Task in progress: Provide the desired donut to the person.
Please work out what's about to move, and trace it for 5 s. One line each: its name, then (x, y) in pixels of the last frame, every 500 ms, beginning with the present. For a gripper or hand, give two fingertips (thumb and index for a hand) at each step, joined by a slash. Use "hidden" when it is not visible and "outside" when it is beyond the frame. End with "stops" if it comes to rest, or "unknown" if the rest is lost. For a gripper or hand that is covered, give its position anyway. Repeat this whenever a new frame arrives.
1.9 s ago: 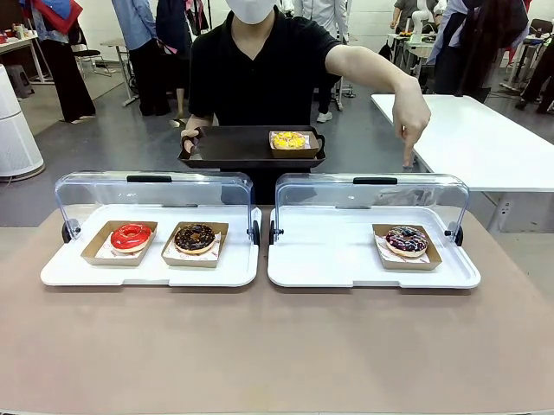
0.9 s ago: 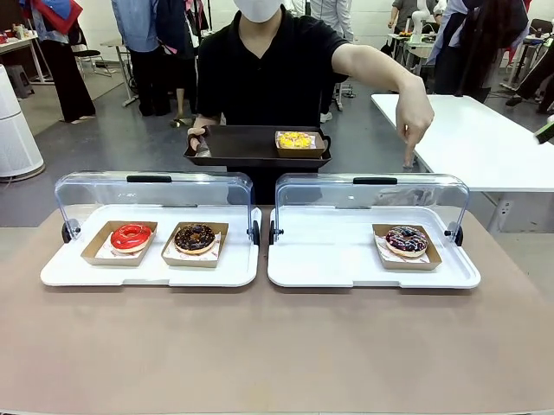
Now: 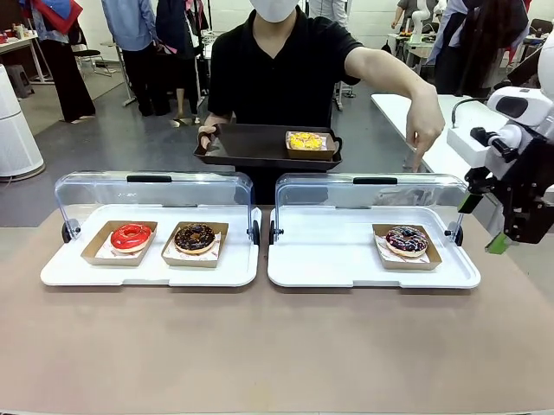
robot's right gripper: (465, 214)/(492, 251) (463, 211)/(490, 248) (455, 218)/(482, 254) (405, 258)/(424, 291) (394, 262)/(407, 293) (396, 260)/(409, 292) (392, 260)/(404, 291) (385, 250)/(393, 278) (385, 250)/(392, 278) stops

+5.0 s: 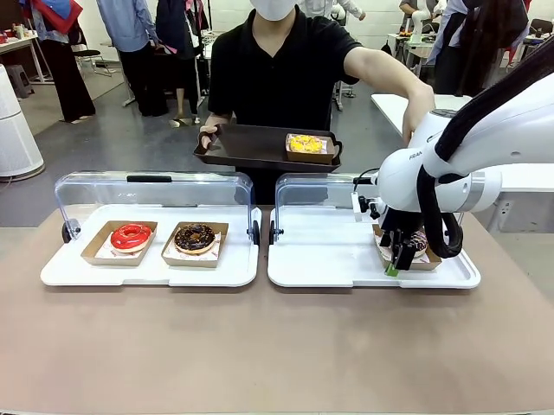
white-drizzled chocolate donut in a paper box: (406, 246) (406, 246) (405, 246) (402, 245) (410, 241) (426, 235) (438, 224) (436, 188) (434, 152) (436, 150) (439, 148)
black serving tray with handles: (267, 149) (267, 149) (269, 149) (269, 148) (269, 147) (269, 147) (270, 146) (272, 145) (274, 144) (274, 151) (274, 159)
yellow frosted donut in a paper box: (310, 148) (310, 149) (312, 149) (311, 148) (311, 148) (312, 148) (313, 147) (315, 145) (318, 142) (321, 148) (325, 155)
hand on the left: (216, 129)/(207, 148) (217, 129)/(207, 148) (218, 129)/(209, 148) (218, 129)/(208, 147) (217, 129)/(207, 147) (217, 128)/(207, 147) (216, 128)/(206, 147) (213, 127)/(203, 146) (209, 126)/(201, 144) (206, 131)/(196, 154) (202, 136)/(191, 163)
hand on the right: (406, 145)/(409, 171) (406, 146)/(409, 172) (408, 144)/(412, 170) (392, 134)/(400, 145) (368, 128)/(378, 135) (349, 128)/(356, 145) (334, 128)/(340, 152) (335, 127)/(343, 149) (337, 126)/(346, 146) (341, 131)/(353, 152) (345, 135)/(359, 158)
robot's right gripper: (384, 247)/(390, 274) (386, 250)/(392, 276) (386, 255)/(390, 275) (387, 265)/(388, 270) (387, 267)/(387, 267) (394, 258)/(394, 258) (428, 244)/(428, 245) (439, 182)/(440, 183) (415, 167)/(415, 168) (421, 162)/(421, 163) (421, 163)/(421, 163)

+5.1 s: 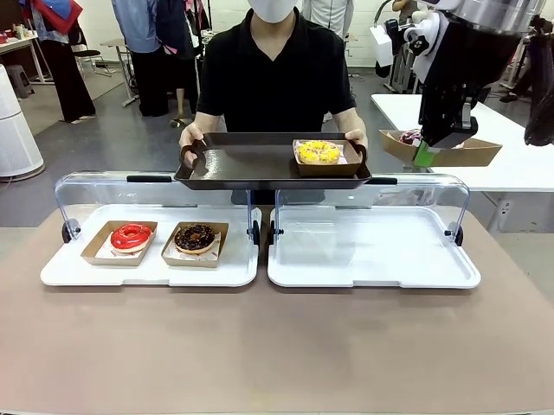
white-drizzled chocolate donut in a paper box: (440, 148) (400, 123) (334, 100) (266, 125) (234, 150) (233, 152) (223, 127) (219, 125) (226, 128) (241, 133) (241, 142)
hand on the left: (201, 137)/(190, 165) (201, 137)/(191, 164) (202, 135)/(192, 163) (202, 134)/(192, 162) (202, 133)/(191, 161) (201, 133)/(190, 160) (199, 133)/(189, 158) (196, 132)/(187, 158) (192, 132)/(186, 157) (191, 129)/(185, 156) (190, 128)/(185, 156)
robot's right gripper: (421, 163)/(421, 163) (419, 162)/(420, 162) (296, 114)/(296, 115) (218, 154)/(217, 155) (198, 167)/(198, 168) (198, 168)/(197, 168) (195, 147)/(195, 147) (190, 139)/(190, 140) (196, 139)/(196, 140) (217, 144)/(217, 145) (214, 154)/(214, 154)

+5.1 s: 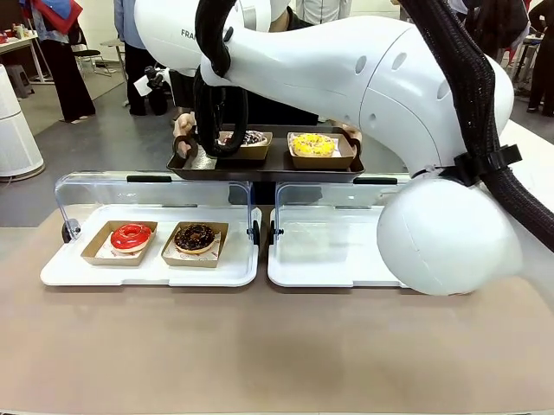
white-drizzled chocolate donut in a paper box: (240, 144) (239, 149) (237, 151) (233, 148) (230, 146) (254, 137) (301, 128) (343, 123) (382, 118) (419, 117) (443, 129)
black serving tray with handles: (266, 154) (265, 156) (262, 156) (259, 154) (256, 152) (282, 142) (323, 132) (357, 125) (388, 119) (417, 116) (438, 128)
yellow frosted donut in a paper box: (319, 150) (318, 152) (316, 153) (313, 150) (310, 148) (328, 136) (361, 123) (379, 115) (393, 108) (408, 105) (429, 116)
hand on the left: (190, 128)/(184, 156) (188, 129)/(183, 159) (185, 129)/(180, 159) (183, 128)/(178, 157) (181, 127)/(175, 154) (203, 120)/(202, 146) (249, 116)/(256, 142) (305, 116)/(313, 139) (362, 117)/(370, 136) (413, 121)/(422, 136) (444, 136)/(454, 149)
hand on the right: (342, 126)/(355, 150) (341, 129)/(354, 153) (339, 129)/(351, 153) (336, 127)/(347, 151) (333, 125)/(344, 149) (346, 117)/(357, 135) (366, 107)/(376, 119) (374, 100)/(383, 110) (380, 94)/(386, 103) (389, 92)/(393, 100) (407, 104)/(412, 111)
robot's right gripper: (214, 156)/(213, 156) (216, 145)/(205, 164) (214, 137)/(201, 159) (214, 134)/(200, 158) (216, 96)/(205, 121) (299, 57)/(291, 78) (360, 68)/(353, 85) (434, 109)/(423, 134) (441, 131)/(425, 157) stops

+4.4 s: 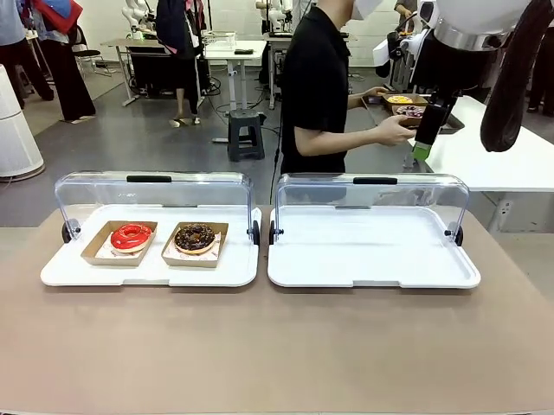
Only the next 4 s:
white-drizzled chocolate donut in a paper box: (414, 115) (438, 127) (462, 138) (481, 148) stops
black serving tray with handles: (413, 114) (434, 126) (456, 138) (473, 147) stops
yellow frosted donut in a paper box: (404, 103) (425, 114) (446, 125) (462, 134) stops
hand on the left: (407, 118)/(415, 133) (438, 133)/(447, 147) (469, 149)/(479, 160) (493, 162)/(504, 171) (491, 162)/(501, 173) (490, 163)/(499, 174) stops
hand on the right: (385, 90)/(389, 98) (403, 101)/(408, 109) (421, 113)/(428, 120) (435, 122)/(444, 129) stops
robot's right gripper: (435, 130)/(419, 156) (436, 131)/(421, 157) (437, 131)/(421, 157) (445, 140)/(442, 149) (479, 109)/(504, 101) (486, 100)/(507, 100) (488, 112)/(500, 120) stops

